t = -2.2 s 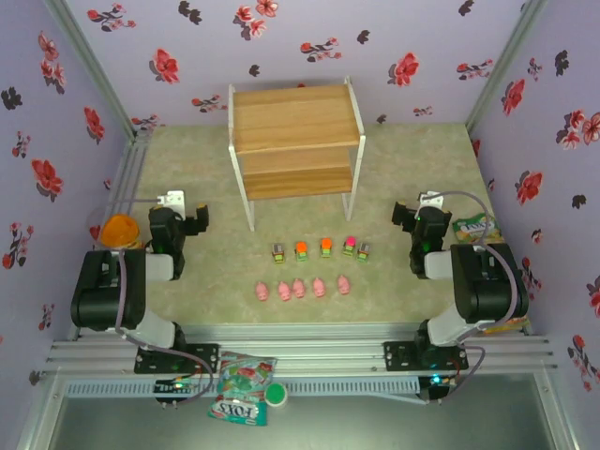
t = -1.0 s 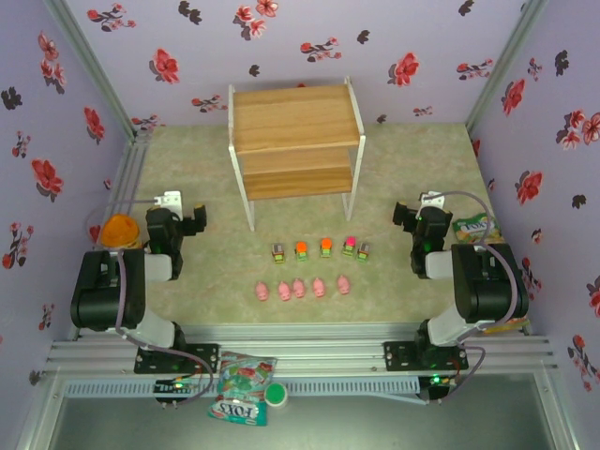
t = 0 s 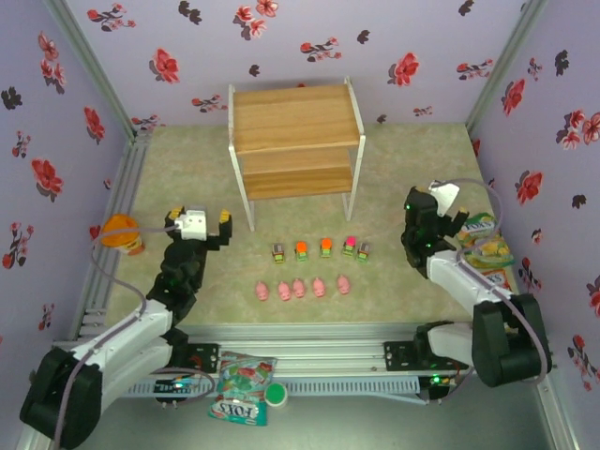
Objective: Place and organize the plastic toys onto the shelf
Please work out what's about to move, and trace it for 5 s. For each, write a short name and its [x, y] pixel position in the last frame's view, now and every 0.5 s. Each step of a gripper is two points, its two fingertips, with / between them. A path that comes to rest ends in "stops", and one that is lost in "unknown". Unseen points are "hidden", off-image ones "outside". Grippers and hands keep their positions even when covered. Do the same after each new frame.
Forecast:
robot's left gripper: [185, 208]/[222, 210] [215, 221]/[251, 226] [224, 232]/[258, 236] [235, 234]/[265, 238] [241, 237]/[268, 242] [245, 236]/[272, 242] stops
robot's right gripper: [426, 192]/[458, 208] [405, 212]/[439, 229] [345, 252]/[384, 251] [328, 287]/[361, 282] [340, 286]/[367, 285] [339, 290]/[361, 287] [336, 289]/[353, 286] [336, 286]/[352, 285] [340, 289]/[356, 288] [339, 289]/[353, 288] [343, 287]/[349, 286]

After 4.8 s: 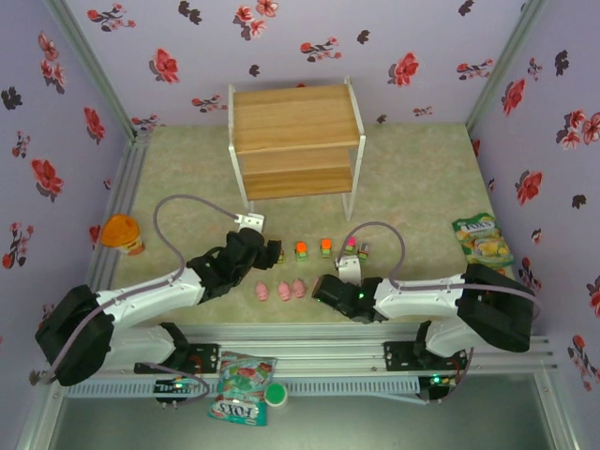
robot's right gripper: [342, 288]/[351, 287] [345, 281]/[350, 281] [338, 246]/[343, 246] [335, 211]/[340, 211] [335, 192]/[341, 193] [332, 184]/[338, 184] [330, 183]/[337, 184] [334, 180]/[341, 181] stops

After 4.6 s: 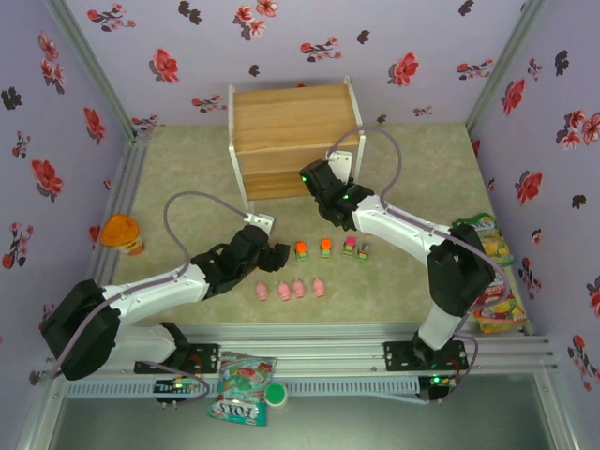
robot's left gripper: [259, 238]/[285, 246] [259, 238]/[284, 246] [259, 237]/[284, 245] [258, 237]/[283, 245] [257, 235]/[283, 244] [265, 240]/[294, 253] [255, 241]/[285, 253] [248, 254]/[277, 266] stops
robot's right gripper: [333, 180]/[344, 182] [330, 181]/[344, 182] [328, 180]/[344, 181] [325, 188]/[342, 189] [317, 226]/[333, 226] [319, 257]/[335, 256] [322, 271]/[338, 269] [315, 284]/[329, 282] stops

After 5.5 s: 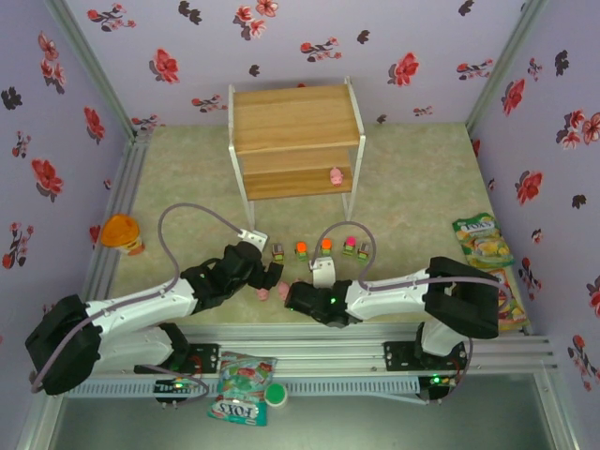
robot's right gripper: [313, 288]/[329, 286] [317, 289]/[332, 287] [317, 288]/[329, 287] [320, 287]/[329, 286] [324, 267]/[332, 267] [324, 229]/[333, 229] [320, 205]/[330, 205] [325, 187]/[335, 188] [318, 180]/[327, 181] stops

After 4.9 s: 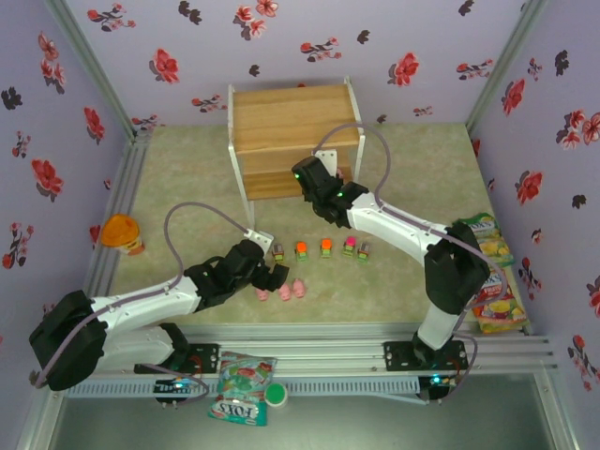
robot's left gripper: [255, 254]/[283, 267] [255, 254]/[283, 267] [255, 254]/[283, 267] [255, 254]/[283, 267] [255, 254]/[283, 267] [255, 254]/[283, 267] [253, 252]/[281, 264] [246, 264]/[273, 271] [237, 283]/[264, 284] [244, 288]/[271, 288] [248, 291]/[273, 292]
robot's right gripper: [318, 179]/[328, 179] [318, 179]/[328, 179] [317, 181]/[329, 181] [315, 182]/[328, 182] [313, 183]/[327, 182] [320, 182]/[335, 182] [324, 202]/[339, 201] [340, 223]/[354, 222] [352, 233]/[365, 233] [358, 233]/[371, 234] [360, 233]/[372, 233]

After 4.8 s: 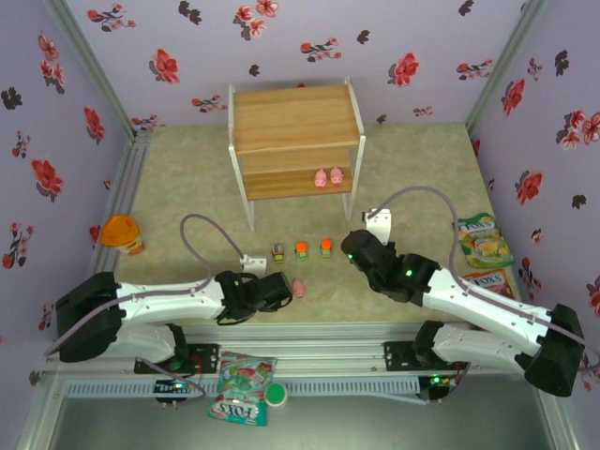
robot's left gripper: [246, 291]/[273, 292] [249, 293]/[272, 293] [250, 293]/[270, 292] [252, 293]/[269, 293] [253, 294]/[270, 294] [254, 294]/[268, 294] [255, 293]/[267, 293] [260, 284]/[271, 285] [275, 258]/[286, 259] [285, 227]/[296, 229] [289, 202]/[300, 205]
robot's right gripper: [358, 233]/[371, 233] [360, 234]/[373, 234] [360, 234]/[372, 235] [360, 234]/[372, 235] [361, 235]/[372, 235] [361, 235]/[373, 235] [360, 235]/[372, 235] [360, 235]/[372, 235] [368, 244]/[379, 244] [376, 250]/[388, 251] [371, 251]/[383, 251]

